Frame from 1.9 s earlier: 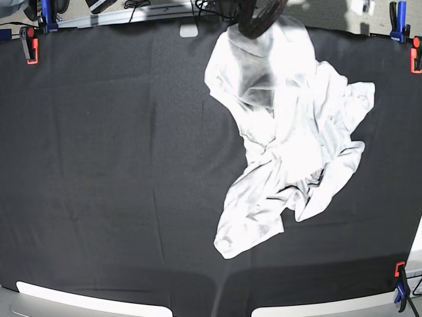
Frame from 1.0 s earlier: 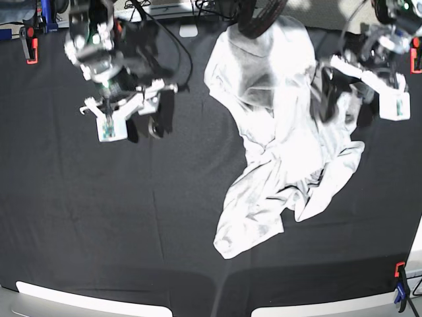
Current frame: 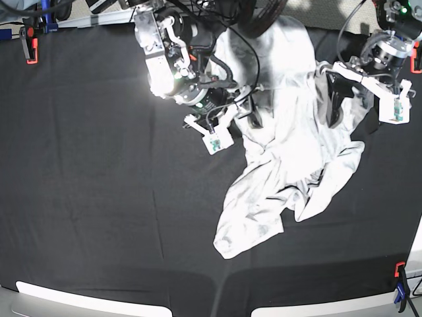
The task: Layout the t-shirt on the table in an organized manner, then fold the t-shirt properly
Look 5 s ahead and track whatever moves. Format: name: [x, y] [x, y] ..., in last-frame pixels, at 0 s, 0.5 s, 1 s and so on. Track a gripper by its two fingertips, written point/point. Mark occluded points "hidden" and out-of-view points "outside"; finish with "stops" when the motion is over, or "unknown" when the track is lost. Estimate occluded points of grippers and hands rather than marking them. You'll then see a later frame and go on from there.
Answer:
light grey t-shirt: [284, 129] [280, 129] [274, 129] [262, 130] [262, 130] [262, 130] [262, 130] [262, 130] [260, 132] [205, 136] [163, 137]
robot's left gripper: [369, 131]/[337, 126] [369, 131]/[337, 126] [369, 131]/[337, 126] [369, 131]/[337, 126] [369, 131]/[337, 126] [369, 131]/[337, 126] [369, 131]/[337, 126] [369, 131]/[337, 126] [369, 131]/[337, 126] [368, 131]/[336, 126] [348, 126]/[317, 119]
robot's right gripper: [268, 132]/[251, 140] [262, 135]/[255, 138] [241, 150]/[240, 150] [127, 165]/[127, 165] [56, 167]/[55, 167] [182, 149]/[167, 158] [225, 163]/[207, 172] [213, 165]/[194, 173] [195, 160]/[193, 161] [64, 172]/[63, 172] outside

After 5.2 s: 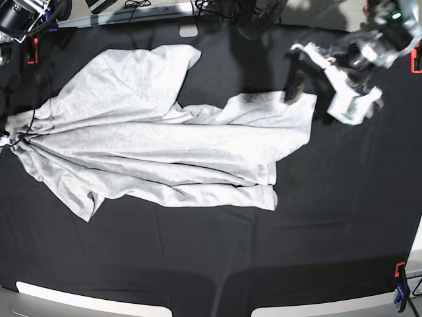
light grey t-shirt: [152, 137] [152, 137] [152, 137] [161, 128] [173, 106] stops
robot's left gripper: [325, 120]/[294, 103] [289, 119]/[273, 98] [282, 109]/[281, 108] [281, 59]/[281, 59] [296, 4]/[296, 4] [314, 29]/[297, 13] [323, 77]/[303, 62] [280, 162]/[258, 144] [289, 198]/[268, 191] [300, 176]/[286, 181] [274, 178]/[261, 181]
robot's right gripper: [3, 169]/outside [4, 188]/outside [4, 194]/outside [4, 194]/outside [4, 194]/outside [5, 195]/outside [5, 195]/outside [7, 186]/outside [10, 177]/outside [23, 172]/[9, 170] [23, 172]/[9, 170]

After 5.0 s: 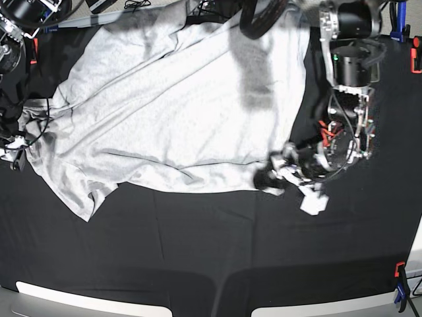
light grey t-shirt: [170, 104] [170, 104] [170, 104] [170, 104] [170, 104] [174, 114] [186, 141] [188, 149] [187, 149] [189, 155] [189, 162]
robot's left gripper: [274, 178]/[261, 181] [265, 183]/[253, 182] [259, 184]/[259, 183] [259, 183]/[259, 183] [260, 183]/[259, 183] [294, 204]/[294, 204] [319, 249]/[318, 249] [328, 253]/[328, 253] [313, 252]/[312, 252] [316, 269]/[315, 269] [317, 283]/[317, 283]
robot's right gripper: [23, 172]/[9, 170] [24, 172]/[9, 170] [61, 180]/[47, 180] [77, 202]/[64, 200] [74, 193]/[64, 192] [66, 208]/[66, 208] [64, 256]/[64, 256] [81, 279]/[81, 279] [78, 274]/[78, 274] [73, 276]/[73, 276] [70, 291]/[69, 291]

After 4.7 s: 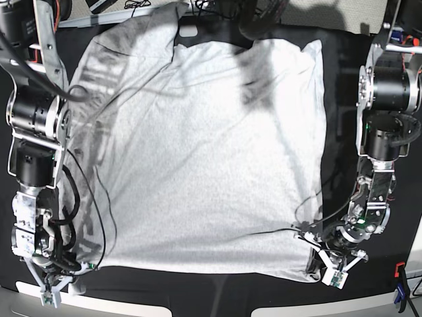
light grey t-shirt: [189, 155] [190, 166] [190, 166] [190, 163] [190, 160] [189, 157] stops
robot's left gripper: [316, 270]/[315, 270] [317, 285]/[317, 285] [317, 286]/[317, 286] [317, 287]/[317, 287] [318, 287]/[317, 287] [353, 303]/[337, 301] [326, 271]/[311, 268] [315, 195]/[298, 185] [302, 124]/[286, 114] [299, 126]/[282, 116] [299, 126]/[282, 116]
robot's right gripper: [73, 279]/[72, 279] [70, 290]/[70, 290] [72, 291]/[71, 291] [78, 295]/[63, 293] [79, 292]/[64, 290] [81, 287]/[66, 285] [101, 261]/[88, 262] [111, 190]/[97, 198] [48, 135]/[33, 135] [80, 111]/[69, 110] [93, 100]/[82, 99]

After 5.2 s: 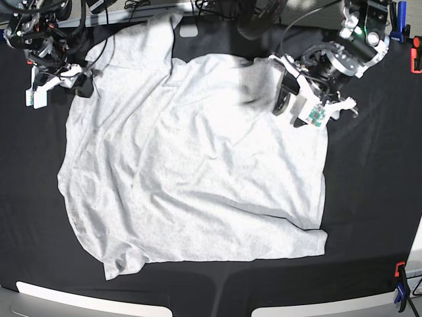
light grey t-shirt: [188, 154] [188, 153] [179, 148] [162, 137] stops
robot's left gripper: [299, 126]/[282, 116] [298, 127]/[282, 118] [299, 121]/[282, 112] [277, 67]/[265, 53] [289, 59]/[280, 44] [291, 62]/[281, 47] [290, 62]/[280, 47] stops
robot's right gripper: [90, 100]/[78, 98] [92, 99]/[92, 99] [34, 104]/[33, 104] [11, 111]/outside [11, 123]/outside [55, 44]/[38, 59] [75, 0]/[63, 17] outside/[71, 7] [90, 13]/[86, 24] [90, 17]/[90, 17] [92, 18]/[91, 18]

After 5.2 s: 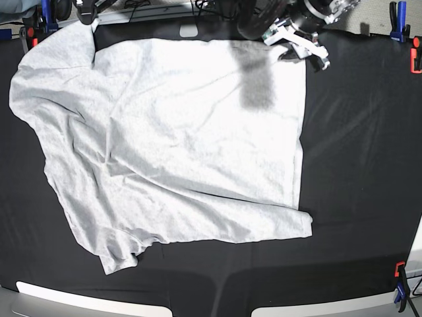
light grey t-shirt: [162, 137] [162, 137] [162, 137] [162, 142] [168, 139] [175, 134] [181, 128] [183, 125] [183, 129] [183, 140] [183, 146]
robot's left gripper: [286, 64]/[275, 48] [283, 61]/[282, 59] [281, 64]/[281, 63] [309, 81]/[308, 80] [315, 50]/[314, 50] [329, 47]/[329, 46] [342, 30]/[342, 29] [346, 17]/[345, 17] [329, 53]/[329, 53] [324, 101]/[324, 101] [318, 119]/[318, 118]
robot's right gripper: [91, 18]/[91, 19] [89, 23]/[89, 24] [82, 21]/[82, 21] [63, 54]/[63, 54] [53, 43]/[53, 43] [50, 35]/[50, 36] [51, 27]/[50, 28] [52, 20]/[51, 21] [69, 57]/[69, 58] [67, 119]/[67, 120] [88, 142]/[87, 143]

